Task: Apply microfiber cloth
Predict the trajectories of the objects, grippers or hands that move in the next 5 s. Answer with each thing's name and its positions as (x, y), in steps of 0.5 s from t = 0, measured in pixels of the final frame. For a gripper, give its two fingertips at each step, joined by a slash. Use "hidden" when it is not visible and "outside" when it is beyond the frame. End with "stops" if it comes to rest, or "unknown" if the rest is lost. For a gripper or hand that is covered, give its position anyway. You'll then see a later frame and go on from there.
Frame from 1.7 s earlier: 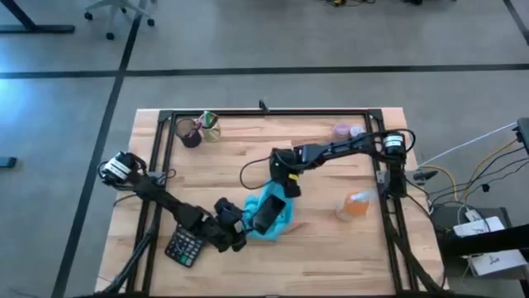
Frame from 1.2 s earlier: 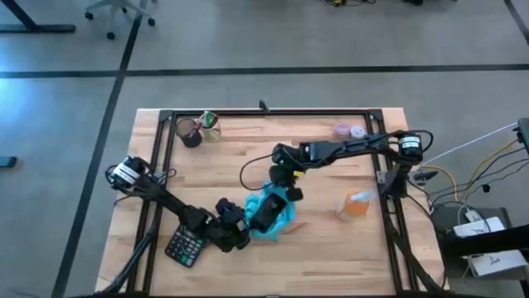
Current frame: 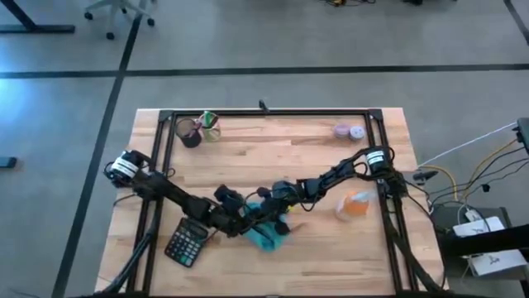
teal microfiber cloth: (266, 227) (263, 220) (261, 216) (260, 214) (258, 208) (257, 208) (258, 210) (261, 211) stops
black smartphone: (263, 213) (261, 211) (259, 210) (257, 209) (255, 204) (254, 203) (254, 205) (257, 206) stops
left gripper: (259, 221)/(252, 208) (257, 221)/(251, 207) (256, 220)/(250, 207) (255, 220)/(249, 206) (254, 218)/(247, 204) (251, 220)/(246, 204) (251, 218)/(248, 200) (256, 212)/(254, 195) stops
right gripper: (259, 217)/(260, 220) (255, 212)/(257, 216) (252, 209)/(253, 212) (252, 208)/(253, 212) (253, 203)/(254, 206) (256, 198)/(257, 202) (259, 202)/(259, 205) (260, 208)/(261, 211) (262, 212)/(263, 215) (265, 213)/(265, 217) (264, 209)/(265, 212)

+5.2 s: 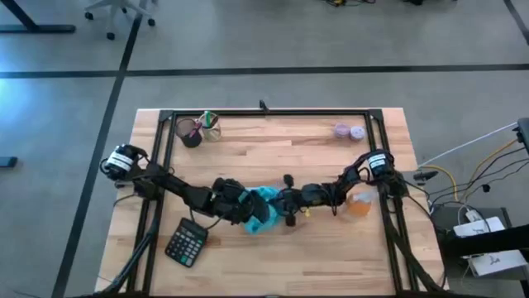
right gripper: (268, 201)/(269, 204) (269, 216)/(269, 219) (264, 204)/(264, 208) (267, 204)/(268, 207) (271, 204)/(271, 207) (272, 207)/(273, 211) (268, 219)/(269, 223) (260, 217)/(260, 220) (255, 210)/(256, 214) (253, 221)/(255, 224) (252, 215)/(253, 218)

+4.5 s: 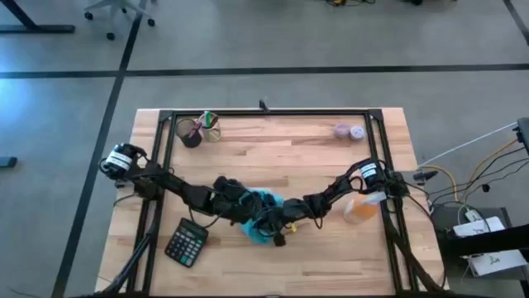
left gripper: (255, 214)/(255, 196) (251, 215)/(252, 198) (246, 216)/(249, 200) (244, 218)/(248, 203) (245, 219)/(249, 204) (246, 219)/(250, 204) (246, 219)/(250, 204) (246, 219)/(250, 204) (246, 219)/(250, 204) (245, 219)/(249, 204) (241, 220)/(245, 204)
right gripper: (253, 221)/(255, 224) (252, 215)/(253, 218) (251, 208)/(252, 212) (250, 207)/(251, 210) (250, 216)/(250, 219) (248, 212)/(248, 216) (249, 216)/(250, 219) (249, 214)/(249, 217) (247, 209)/(248, 213) (249, 219)/(250, 222) (251, 220)/(252, 223)

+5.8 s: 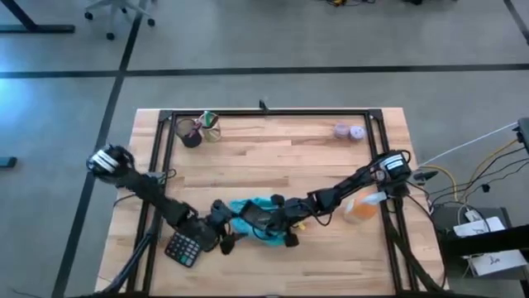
teal microfiber cloth: (259, 220) (268, 220) (273, 220) (277, 221) (281, 225) (284, 229) (289, 230) (294, 222) (297, 206) (299, 196) (298, 196)
black smartphone: (260, 217) (268, 219) (271, 221) (275, 222) (280, 226) (282, 230) (289, 230) (294, 222) (297, 210) (297, 202) (297, 203)
left gripper: (247, 235)/(240, 214) (254, 244)/(247, 222) (253, 238)/(248, 219) (258, 237)/(253, 219) (265, 250)/(261, 229) (269, 266)/(266, 242) (285, 280)/(280, 254) (298, 268)/(294, 242) (303, 237)/(303, 214) (305, 218)/(307, 196) (293, 213)/(294, 191)
right gripper: (261, 222)/(262, 225) (282, 216)/(283, 219) (291, 217)/(292, 220) (293, 219)/(294, 222) (293, 221)/(294, 224) (293, 223)/(294, 226) (296, 220)/(298, 223) (300, 215)/(302, 217) (303, 211)/(305, 211) (304, 208)/(306, 206) (304, 207)/(307, 206)

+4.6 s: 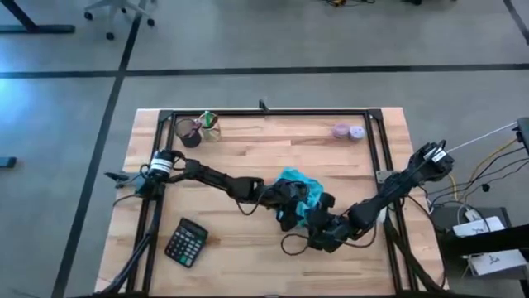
left gripper: (304, 218)/(306, 195) (290, 212)/(291, 190) (286, 198)/(287, 183) (286, 193)/(287, 181) (289, 188)/(294, 172) (291, 191)/(301, 177) (291, 194)/(304, 180) stops

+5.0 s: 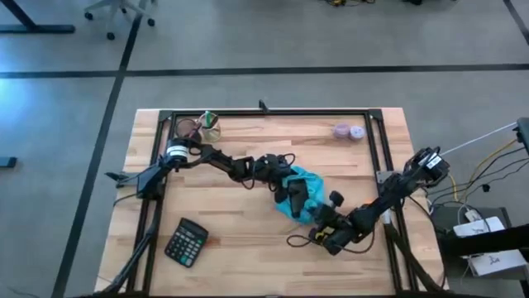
left gripper: (291, 195)/(303, 181) (291, 194)/(303, 181) (290, 194)/(301, 180) (286, 196)/(293, 180) (283, 198)/(284, 180) (282, 205)/(282, 184) (287, 219)/(288, 196) (288, 224)/(291, 200) (283, 221)/(285, 199) (273, 221)/(276, 199) (275, 204)/(277, 182)
right gripper: (311, 208)/(313, 206) (310, 204)/(312, 202) (316, 209)/(319, 207) (315, 206)/(317, 206) (313, 203)/(316, 205) (310, 201)/(313, 203) (305, 201)/(308, 202) (301, 198)/(304, 199) (299, 196)/(303, 198) (295, 195)/(298, 193) (294, 196)/(298, 194)

